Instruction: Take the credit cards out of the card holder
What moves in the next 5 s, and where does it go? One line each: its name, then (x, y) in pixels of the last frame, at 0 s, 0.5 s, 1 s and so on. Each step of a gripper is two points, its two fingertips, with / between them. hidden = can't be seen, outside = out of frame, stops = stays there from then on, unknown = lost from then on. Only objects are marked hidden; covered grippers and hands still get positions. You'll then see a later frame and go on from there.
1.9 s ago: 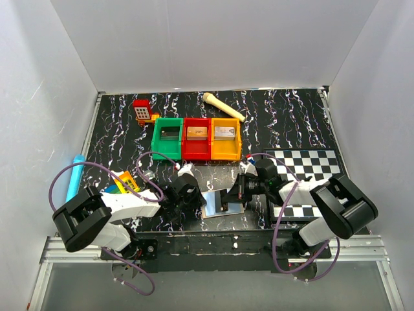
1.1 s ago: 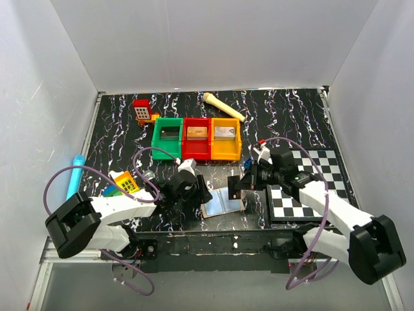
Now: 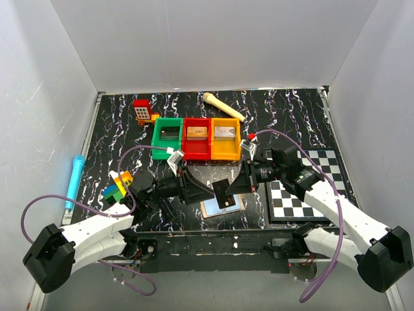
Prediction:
black credit card: (224, 194) (222, 192) (221, 192) (218, 193) (217, 193) (216, 192) (192, 162) (170, 136) (163, 129) (167, 132) (168, 133)
robot's left gripper: (214, 191)/(214, 194) (214, 193)/(215, 197) (212, 195)/(213, 199) (212, 194)/(213, 196) (212, 194)/(212, 195) (212, 194)/(212, 195) (194, 171)/(195, 171) (169, 141)/(170, 140) (163, 130)/(163, 129) (165, 133)/(165, 132) (167, 136)/(167, 135)
robot's right gripper: (225, 192)/(225, 192) (223, 190)/(223, 190) (222, 190)/(222, 190) (219, 192)/(219, 192) (218, 192)/(218, 192) (218, 192)/(219, 191) (237, 172)/(241, 168) (249, 182)/(255, 179) (248, 185)/(254, 183) stops

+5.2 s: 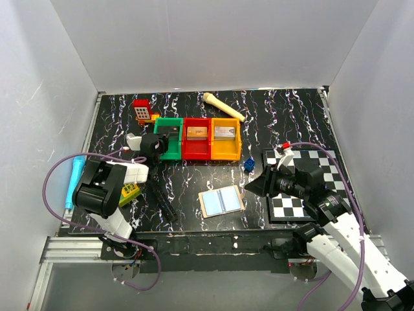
robot's left gripper: (167, 132)/(167, 131) (168, 131)/(168, 130) (169, 130)/(169, 130) (169, 129)/(169, 126) (169, 129)/(169, 125) (169, 130)/(170, 126) (170, 131)/(170, 126) (168, 139)/(168, 133) (166, 144)/(167, 142) (168, 142)/(168, 141) (169, 139)/(169, 138)

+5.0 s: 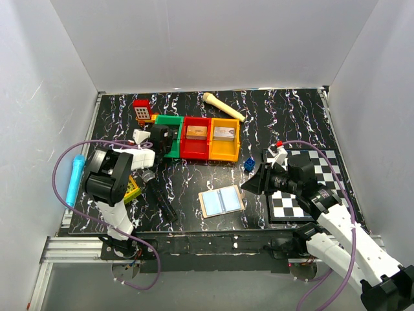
robot's left gripper: (169, 140)/(169, 139) (170, 134)/(170, 133) (168, 127)/(168, 124) (162, 130)/(163, 129) (163, 141)/(164, 141) (165, 138)/(166, 138) (166, 136)/(167, 136) (162, 134)/(166, 130) (162, 146)/(178, 136) (184, 184)/(205, 179) (187, 191)/(207, 186)
robot's right gripper: (242, 185)/(247, 185) (241, 185)/(247, 185) (242, 186)/(247, 185) (242, 186)/(247, 185) (242, 187)/(247, 186) (241, 187)/(247, 187) (241, 188)/(246, 187) (241, 188)/(247, 187) (246, 190)/(257, 192) (244, 195)/(256, 196) (244, 197)/(253, 197)

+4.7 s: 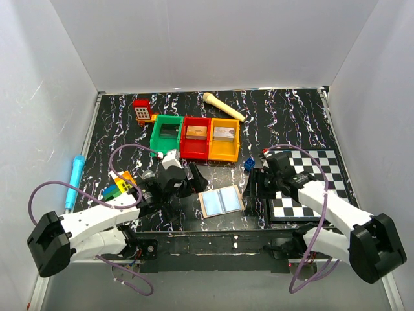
robot's left gripper: (187, 187)/(207, 181) (188, 191)/(206, 187) (189, 192)/(207, 188) (190, 193)/(209, 189) (196, 192)/(201, 191) (216, 191)/(223, 190) (222, 197)/(230, 198) (223, 200)/(232, 202) (222, 200)/(231, 202) (215, 199)/(225, 201) (220, 193)/(234, 196)
robot's right gripper: (243, 195)/(255, 196) (242, 193)/(250, 194) (236, 194)/(249, 194) (240, 191)/(247, 190) (244, 190)/(244, 190) (238, 198)/(238, 198) stops

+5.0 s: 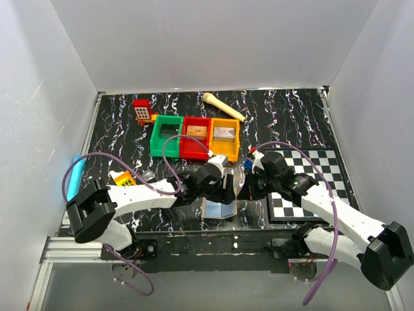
robot's left gripper: (220, 193)/(234, 197) (220, 196)/(233, 199) (220, 196)/(231, 200) (215, 195)/(225, 198) (210, 186)/(224, 190) (217, 194)/(231, 199) (219, 196)/(233, 200) (219, 195)/(232, 199) (205, 187)/(223, 191) (210, 192)/(221, 194) (214, 191)/(220, 192)
robot's right gripper: (238, 197)/(238, 197) (238, 197)/(238, 197) (238, 197)/(238, 197) (239, 197)/(239, 197) (239, 197)/(239, 197) (239, 197)/(239, 197) (239, 197)/(239, 197) (239, 197)/(239, 197) (239, 197)/(239, 197) (240, 199)/(246, 197) (234, 193)/(235, 193)

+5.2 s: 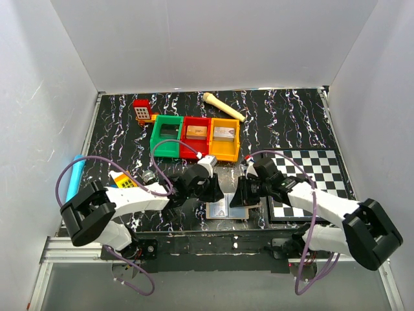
robot's left gripper: (220, 195)/(223, 195) (219, 200)/(220, 200) (214, 199)/(215, 199) (209, 198)/(210, 198) (214, 199)/(215, 199) (215, 200)/(216, 200) (215, 200)/(215, 200) (214, 200)/(215, 200) (210, 198)/(212, 198) stops
robot's right gripper: (230, 205)/(232, 205) (227, 206)/(230, 207) (225, 204)/(229, 205) (224, 203)/(230, 204) stops

